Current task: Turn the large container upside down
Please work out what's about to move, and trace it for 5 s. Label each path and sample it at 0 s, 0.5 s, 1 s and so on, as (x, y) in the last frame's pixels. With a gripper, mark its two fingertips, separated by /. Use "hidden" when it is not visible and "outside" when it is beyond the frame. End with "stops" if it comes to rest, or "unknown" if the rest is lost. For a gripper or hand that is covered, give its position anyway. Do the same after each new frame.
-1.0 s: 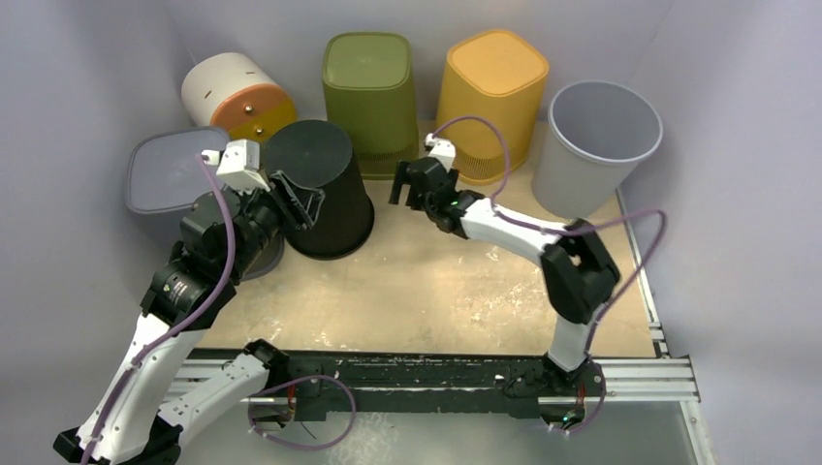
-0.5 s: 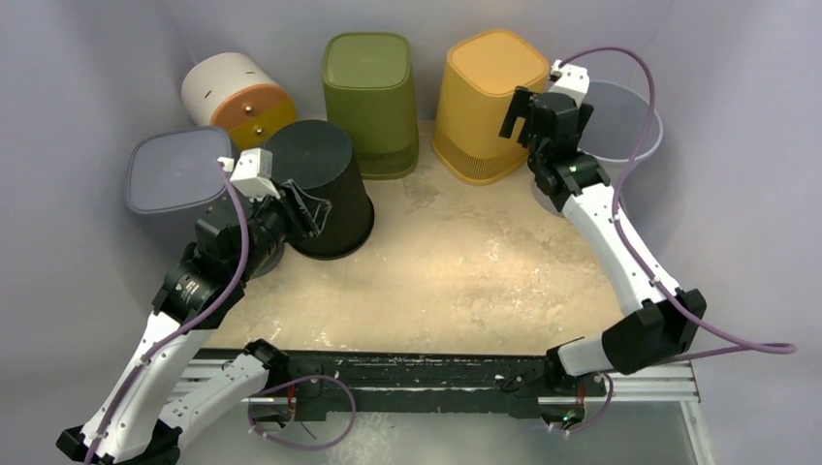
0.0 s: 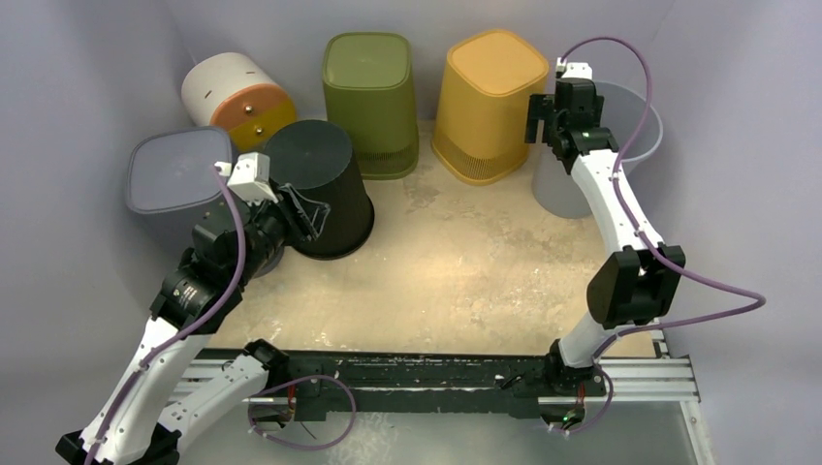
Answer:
large light grey round bin: (593, 149) (597, 153) (596, 168) (516, 171) (452, 214) (430, 232) (412, 237) (413, 238) (422, 235) (431, 231) (455, 223)
robot's left gripper: (310, 206)/(328, 205) (311, 210)/(329, 208) (305, 212)/(323, 210) (299, 212)/(317, 210) (287, 210)/(306, 207) stops
robot's right gripper: (537, 131)/(578, 133) (549, 133)/(565, 133) (559, 139)/(561, 139) (520, 139)/(521, 139) (490, 189)/(491, 189) (478, 209)/(479, 209) (454, 212)/(453, 212) (475, 204)/(475, 205) (476, 224)/(475, 229) (489, 231)/(488, 240) (505, 219)/(508, 225)

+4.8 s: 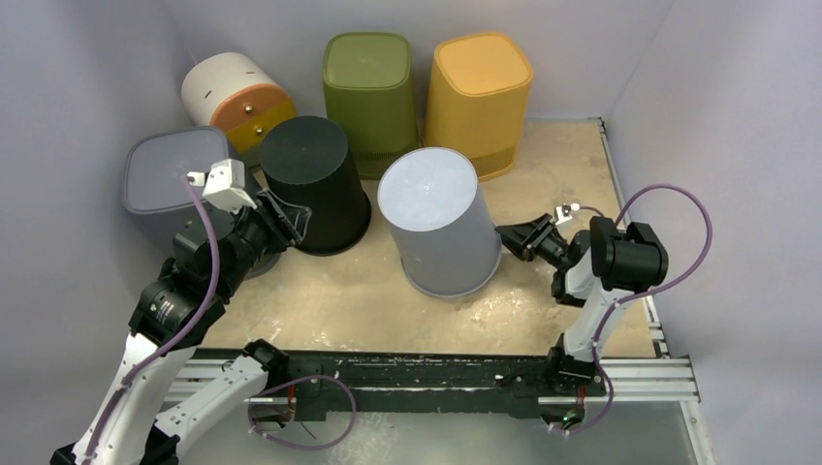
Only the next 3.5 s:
large light grey round bin: (439, 222) (475, 224) (478, 230) stops
robot's left gripper: (290, 212)/(308, 208) (292, 217)/(311, 213) (290, 224)/(315, 219) (285, 228)/(314, 222) (283, 238)/(313, 232) (285, 235)/(315, 229) stops
robot's right gripper: (497, 226)/(497, 234) (519, 207)/(528, 214) (551, 173)/(582, 186) (512, 115)/(555, 117) (412, 174)/(452, 158) (442, 183)/(484, 168) (447, 191)/(490, 178) (451, 193)/(494, 181)

